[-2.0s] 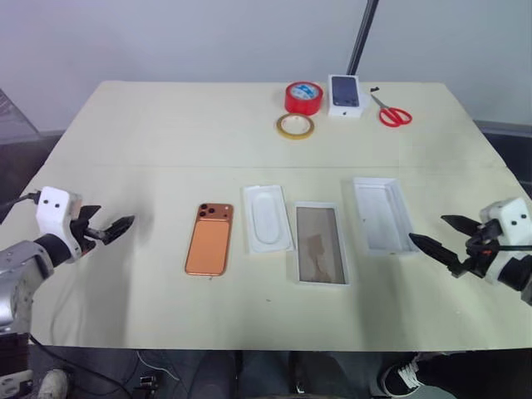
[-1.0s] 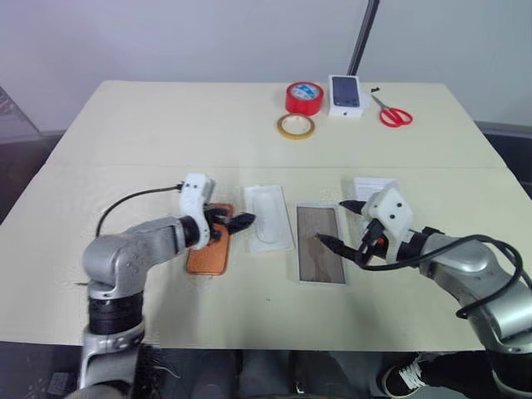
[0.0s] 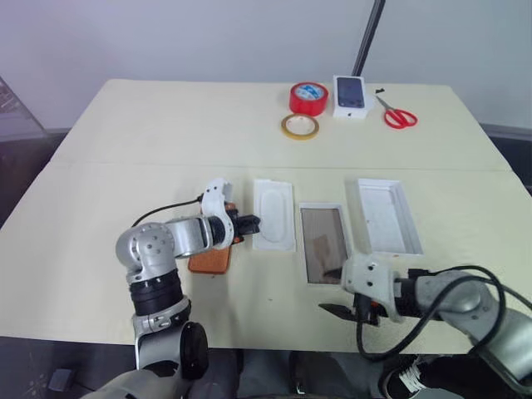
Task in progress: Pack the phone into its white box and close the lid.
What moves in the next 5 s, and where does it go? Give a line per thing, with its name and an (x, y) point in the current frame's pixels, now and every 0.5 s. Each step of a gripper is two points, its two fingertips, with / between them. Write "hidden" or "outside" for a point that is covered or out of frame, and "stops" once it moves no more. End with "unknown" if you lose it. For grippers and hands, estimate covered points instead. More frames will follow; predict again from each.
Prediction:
white insert tray: (274, 214) (275, 209) (283, 207) (290, 214) (287, 219) (283, 224) stops
white box base with brown interior: (325, 244) (314, 240) (297, 233) (284, 228) stops
left gripper: (260, 219)/(258, 226) (262, 215)/(260, 221) (270, 213)/(267, 219) (276, 219)/(273, 225) (251, 223)/(241, 221) (226, 228)/(210, 216) (207, 237)/(186, 221) (202, 235)/(175, 228) (216, 238)/(194, 239) (220, 243)/(199, 247) (212, 232)/(198, 239)
right gripper: (318, 305)/(323, 273) (316, 282)/(320, 261) (313, 260)/(320, 235) (313, 240)/(322, 211) (299, 227)/(307, 208) (286, 213)/(291, 205) (273, 210)/(276, 206) (256, 213)/(258, 209) (230, 236)/(232, 232) (223, 239)/(225, 235) (221, 238)/(222, 234)

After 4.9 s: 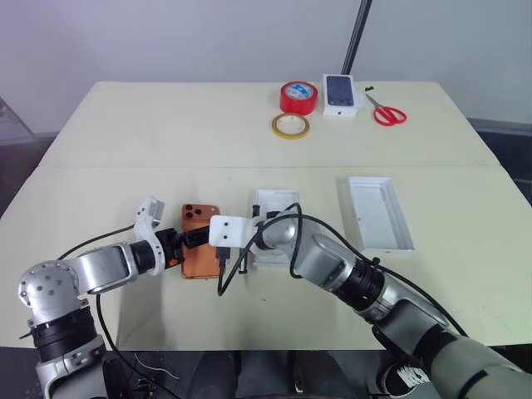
orange phone: (200, 241) (201, 236) (257, 212) (280, 222) (281, 225) (281, 228) (308, 235) (342, 243) stops
white insert tray: (281, 227) (281, 227) (281, 227) (281, 227) (281, 227) (281, 227) (309, 234) (343, 243) stops
white box base with brown interior: (281, 228) (281, 228) (281, 228) (281, 228) (281, 228) (281, 228) (309, 235) (343, 243) stops
white box lid with orange phone picture: (385, 215) (385, 215) (385, 215) (385, 215) (385, 215) (385, 215) (391, 215) (398, 215) (398, 214) (397, 212) (334, 185)
left gripper: (216, 232)/(199, 239) (198, 230)/(194, 235) (253, 204)/(249, 209) (278, 214)/(274, 219) (261, 219)/(258, 223) (244, 225)/(242, 228) (281, 233)/(279, 236) (313, 241)/(310, 244) (289, 231)/(286, 234) (283, 245)/(280, 247) (256, 217)/(253, 220)
right gripper: (219, 240)/(221, 236) (226, 229)/(228, 225) (298, 209)/(300, 205) (324, 212)/(326, 209) (316, 217)/(318, 214) (308, 222)/(310, 219) (332, 236)/(333, 232) (366, 246)/(367, 243) (372, 228)/(390, 209) (373, 219)/(382, 212) (320, 188)/(325, 191)

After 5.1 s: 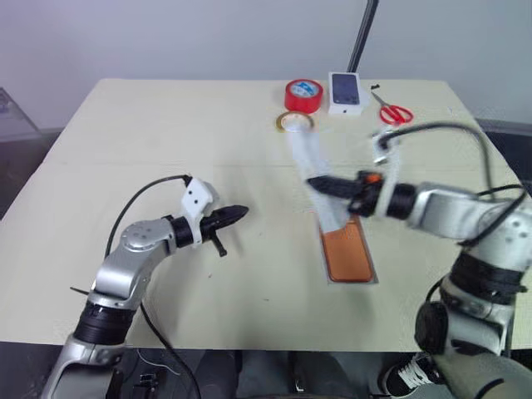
white box lid with orange phone picture: (318, 178) (299, 231) (325, 236) (324, 237) (335, 239) (347, 241) stops
left gripper: (249, 209)/(246, 212) (275, 215)/(272, 218) (315, 224)/(313, 226) (286, 218)/(284, 220) (302, 230)/(299, 232) (317, 242)/(315, 244) (322, 242)/(320, 245) (320, 239)/(317, 242) (316, 234)/(313, 237) (337, 215)/(334, 218) (293, 209)/(290, 211)
right gripper: (307, 180)/(311, 185) (296, 216)/(299, 220) (358, 202)/(361, 204) (356, 222)/(357, 220) (359, 233)/(360, 230) (362, 243)/(363, 240) (362, 245)/(363, 242) (365, 247)/(367, 244) (372, 250)/(373, 247) (358, 261)/(360, 259) (352, 248)/(354, 245)

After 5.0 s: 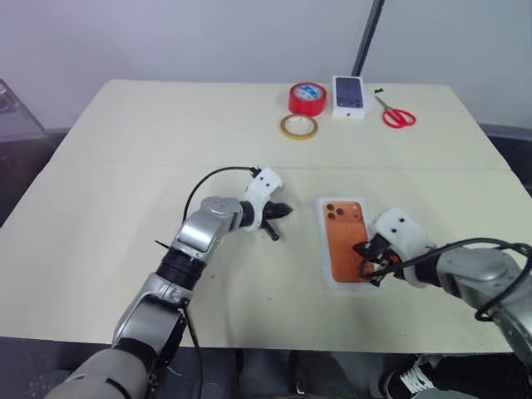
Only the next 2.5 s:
left gripper: (293, 209)/(290, 211) (293, 229)/(290, 231) (318, 241)/(315, 244) (328, 242)/(325, 245) (328, 237)/(325, 239) (328, 231)/(326, 234)
right gripper: (352, 248)/(354, 245) (375, 237)/(377, 234) (374, 250)/(376, 247) (372, 256)/(374, 253) (366, 261)/(368, 258) (360, 266)/(362, 263)

